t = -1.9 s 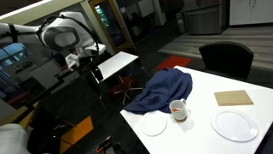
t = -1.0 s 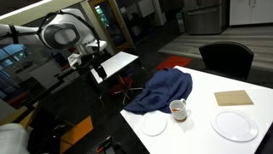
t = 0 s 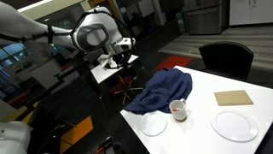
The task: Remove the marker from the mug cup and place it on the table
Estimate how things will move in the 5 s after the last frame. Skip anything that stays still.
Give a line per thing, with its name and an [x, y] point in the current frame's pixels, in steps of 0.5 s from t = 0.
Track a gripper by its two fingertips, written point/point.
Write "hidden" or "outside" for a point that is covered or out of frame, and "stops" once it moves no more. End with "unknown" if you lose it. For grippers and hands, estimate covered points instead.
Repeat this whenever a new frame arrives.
marker with orange cap: [178, 114] [178, 114] [178, 114] [178, 114] [178, 114] [178, 114] [178, 114] [178, 114] [178, 114] [178, 111] [181, 108]
gripper: [137, 81]/[130, 75] [149, 89]/[141, 83] [151, 90]/[143, 84] [161, 95]/[153, 88] [172, 100]/[163, 93] [175, 104]/[166, 99] [176, 109]/[169, 105] [176, 110]/[170, 107] [175, 110]/[173, 108] [176, 108]/[174, 107] [172, 98]/[170, 97]

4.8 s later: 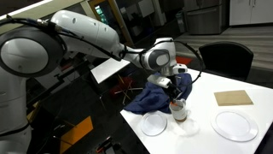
marker with orange cap: [179, 108] [185, 108] [192, 108] [198, 108] [202, 111] [211, 112] [211, 120] [209, 132] [204, 144] [198, 147] [184, 152]
gripper: [174, 103]/[173, 102] [168, 91]/[167, 90] [175, 89]/[174, 88] [191, 106]/[190, 104] [192, 106]/[192, 104] [198, 105]/[199, 103] [197, 110]/[198, 109] [196, 121]/[197, 120] [192, 132]/[193, 131] [189, 136]/[191, 134] [188, 134]/[196, 127]

